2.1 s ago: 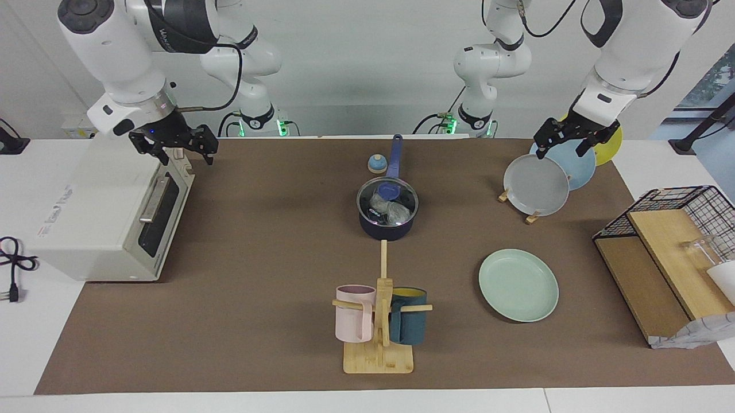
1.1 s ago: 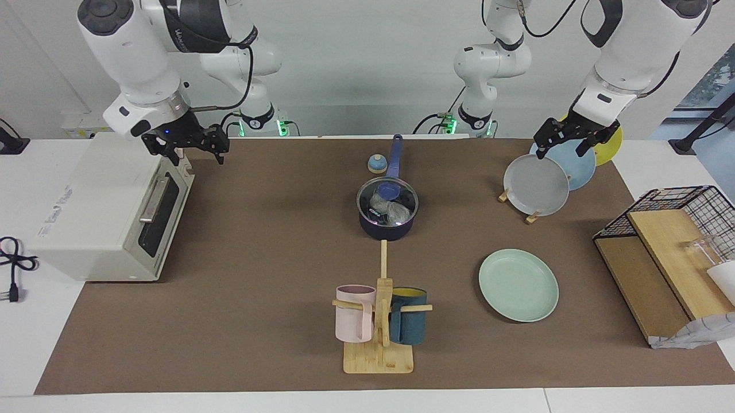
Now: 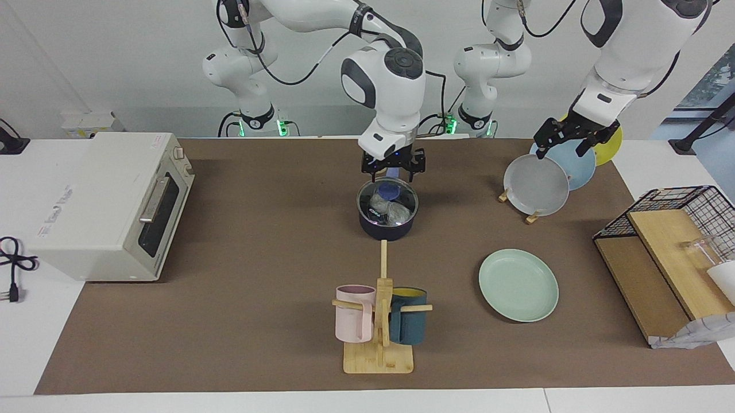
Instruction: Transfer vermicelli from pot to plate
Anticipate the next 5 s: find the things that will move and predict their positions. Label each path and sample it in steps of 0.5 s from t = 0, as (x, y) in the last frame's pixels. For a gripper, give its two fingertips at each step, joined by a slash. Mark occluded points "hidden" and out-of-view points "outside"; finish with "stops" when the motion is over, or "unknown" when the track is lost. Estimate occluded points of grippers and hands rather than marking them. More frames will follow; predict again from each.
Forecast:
glass lid with blue knob: (387, 202) (387, 202) (387, 202) (387, 202) (383, 204) (330, 225) (266, 247) (252, 252) stops
robot's left gripper: (542, 156)/(580, 152) (542, 156)/(580, 152) (542, 156)/(580, 152) (542, 156)/(580, 152) (542, 156)/(580, 152) (542, 156)/(580, 152) (542, 156)/(580, 152) (542, 156)/(580, 152) (540, 155)/(578, 152) (478, 163)/(516, 162) (387, 196)/(419, 198)
robot's right gripper: (376, 181)/(410, 181) (381, 193)/(413, 194) (375, 195)/(406, 196) (378, 197)/(399, 197) (374, 197)/(396, 196) (316, 218)/(340, 214) (233, 249)/(258, 241) (237, 248)/(260, 241) (239, 248)/(261, 241) (233, 247)/(265, 237) (201, 223)/(239, 213)

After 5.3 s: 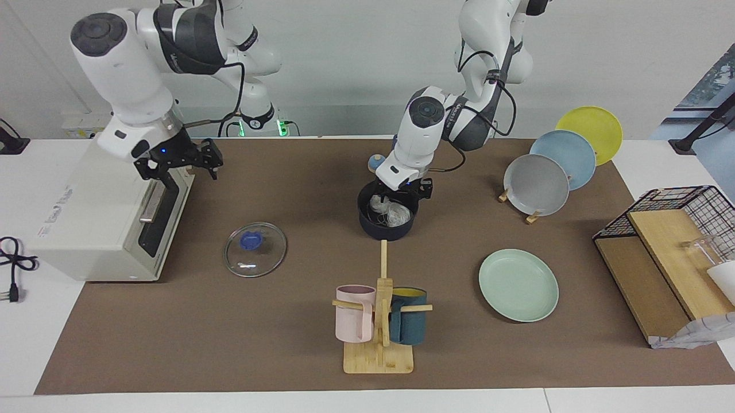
white vermicelli bundle: (389, 210) (390, 211) (390, 212) (408, 204) (437, 189) (467, 178) (503, 233) (521, 272) (519, 284) stops
robot's left gripper: (384, 202)/(415, 203) (377, 205)/(406, 206) (372, 208)/(401, 209) (382, 210)/(389, 210) (396, 182)/(400, 182) (473, 169)/(477, 169) (538, 233)/(542, 233) (528, 268)/(532, 267) (520, 278)/(529, 278) (531, 239)/(567, 238) (539, 166)/(577, 164)
robot's right gripper: (171, 186)/(213, 178) (162, 167)/(204, 160) (159, 166)/(201, 161) (150, 161)/(193, 157) stops

